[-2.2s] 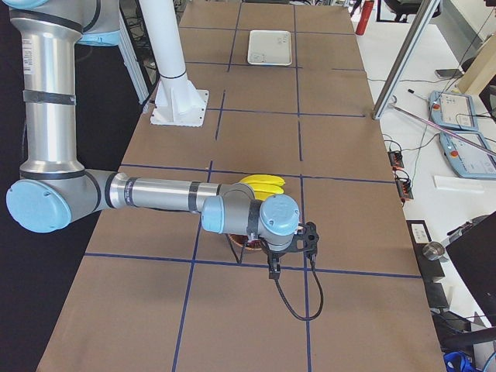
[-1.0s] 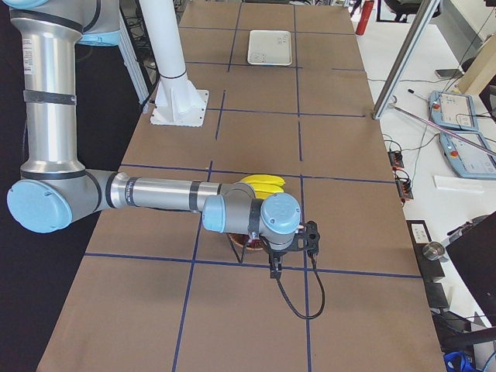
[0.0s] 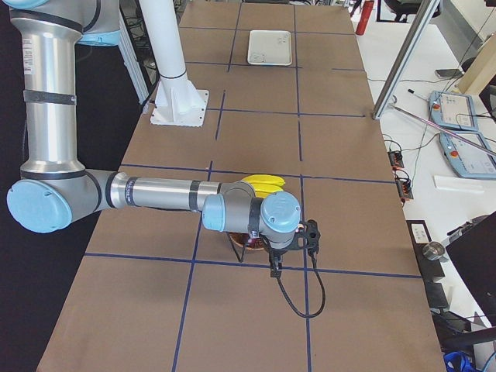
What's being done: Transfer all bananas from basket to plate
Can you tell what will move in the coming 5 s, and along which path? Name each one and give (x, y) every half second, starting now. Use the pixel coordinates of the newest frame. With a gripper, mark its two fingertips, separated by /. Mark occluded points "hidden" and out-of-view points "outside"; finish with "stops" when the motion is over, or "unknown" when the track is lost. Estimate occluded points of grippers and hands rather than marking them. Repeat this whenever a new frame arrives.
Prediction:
robot's right gripper: (274, 240)/(274, 269) (278, 231)/(281, 260) (291, 210)/(296, 236) (289, 178)/(295, 198) (277, 157)/(280, 173) (265, 156)/(266, 170) (258, 167)/(259, 181) (254, 170)/(255, 183) (253, 173)/(254, 184) stops

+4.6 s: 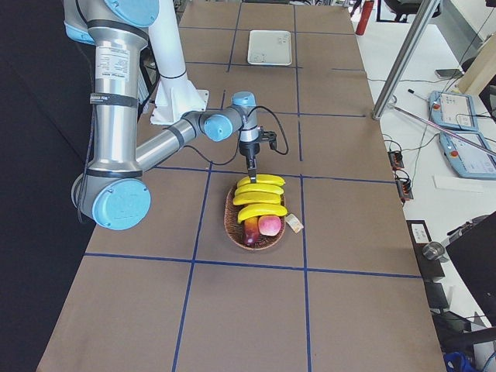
yellow banana: (261, 181) (261, 170) (261, 158) (264, 127) (268, 96) (268, 79) (265, 74) (261, 69) stops
robot's left gripper: outside outside outside outside (294, 6)/(295, 9) (294, 29)/(296, 27) (285, 46)/(286, 43) (276, 61)/(276, 57) (268, 68)/(268, 65) (266, 72)/(266, 69) (265, 72)/(265, 71)
robot's right gripper: (253, 176)/(253, 183) (253, 176)/(254, 181) (253, 155)/(253, 160) (260, 115)/(260, 121) (262, 86)/(261, 92) (255, 72)/(255, 80) (251, 67)/(251, 74) (251, 65)/(251, 72) stops

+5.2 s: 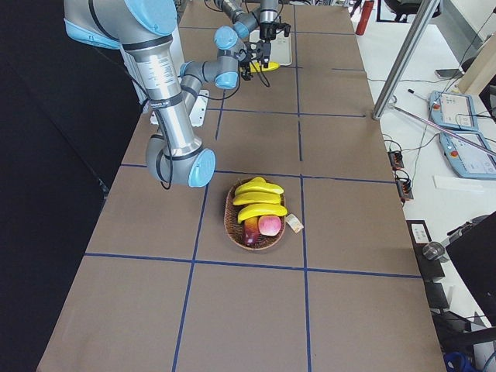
yellow banana: (261, 67) (272, 59) (276, 46) (276, 31) (274, 33) (272, 36) stops
robot's left gripper: (265, 71)/(265, 70) (275, 63)/(276, 62) (285, 44)/(286, 45) (280, 30)/(280, 32) (278, 31)/(278, 33) (278, 28)/(279, 34) (278, 26)/(279, 31) (281, 23)/(282, 28) stops
robot's right gripper: (251, 59)/(251, 76) (254, 57)/(253, 77) (265, 74)/(263, 92) (269, 86)/(268, 102) (269, 87)/(268, 103) (270, 91)/(269, 108) (262, 120)/(262, 136) (252, 149)/(253, 165) (251, 171)/(251, 185) (251, 178)/(250, 190) (250, 181)/(250, 192)

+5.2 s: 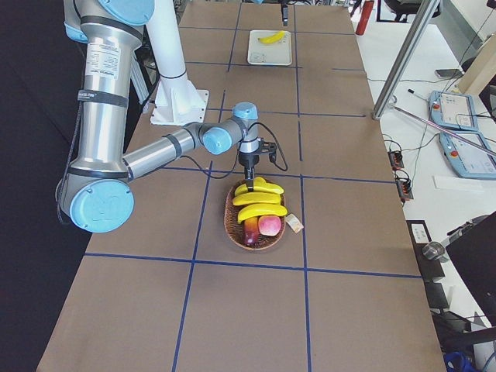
yellow banana: (259, 188) (266, 164) (273, 139) (276, 111) (273, 83) (271, 79) (268, 76) (268, 72) (275, 68) (281, 64) (278, 56)
robot's left gripper: (283, 23)/(284, 27) (283, 23)/(284, 27) (283, 23)/(284, 27) (287, 34)/(289, 36) (280, 50)/(284, 47) (272, 64)/(276, 59) (264, 77)/(267, 72) (266, 79)/(268, 76) (269, 77)/(270, 76) (280, 71)/(281, 70) (287, 53)/(289, 54)
robot's right gripper: (251, 182)/(250, 192) (252, 180)/(252, 186) (260, 145)/(260, 152) (268, 100)/(268, 107) (261, 79)/(261, 86) (258, 72)/(258, 79) (257, 70)/(257, 77) (255, 70)/(256, 77) (254, 64)/(255, 78) (250, 63)/(251, 82) (254, 75)/(253, 95)

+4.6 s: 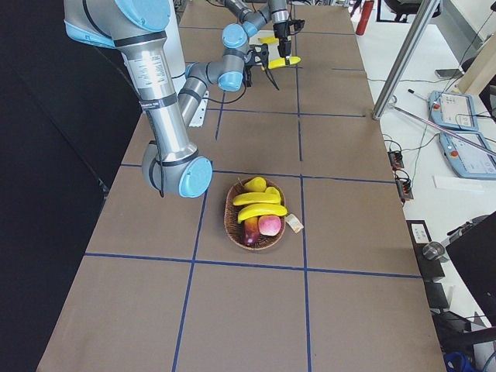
yellow banana: (282, 63) (277, 54) (272, 45) stops
robot's left gripper: (284, 68)/(286, 67) (285, 50)/(286, 51) (273, 41)/(275, 44) (272, 41)/(273, 44) (273, 37)/(275, 43) (274, 32)/(276, 40) (278, 35)/(282, 41) (276, 41)/(281, 47) stops
robot's right gripper: (249, 64)/(250, 83) (256, 79)/(255, 99) (263, 90)/(261, 110) (263, 92)/(261, 112) (264, 95)/(262, 115) (264, 117)/(262, 136) (254, 154)/(254, 173) (247, 175)/(246, 194) (247, 184)/(245, 203) (248, 189)/(246, 207) (249, 193)/(248, 201)

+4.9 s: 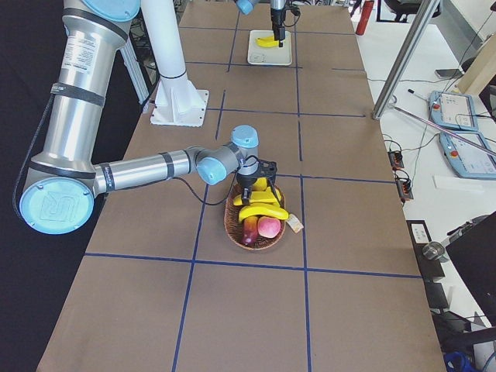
yellow banana: (257, 198) (262, 169) (268, 141) (269, 116) (264, 94) (259, 72) (259, 71) (259, 70) (261, 66) (265, 58) (270, 49)
robot's left gripper: (275, 42)/(280, 48) (275, 43)/(279, 49) (276, 45)/(280, 50) (276, 55)/(281, 55) (270, 64)/(274, 61) (268, 73)/(271, 70) (263, 78)/(265, 75) (262, 78)/(263, 77) (270, 75)/(271, 74) (282, 65)/(284, 66) (276, 53)/(277, 56)
robot's right gripper: (249, 192)/(247, 205) (252, 183)/(251, 192) (259, 141)/(259, 150) (259, 91)/(259, 99) (252, 75)/(252, 83) (248, 70)/(248, 78) (248, 70)/(248, 77) (248, 68)/(248, 78) (246, 60)/(247, 79) (247, 69)/(246, 89) (256, 81)/(254, 99)

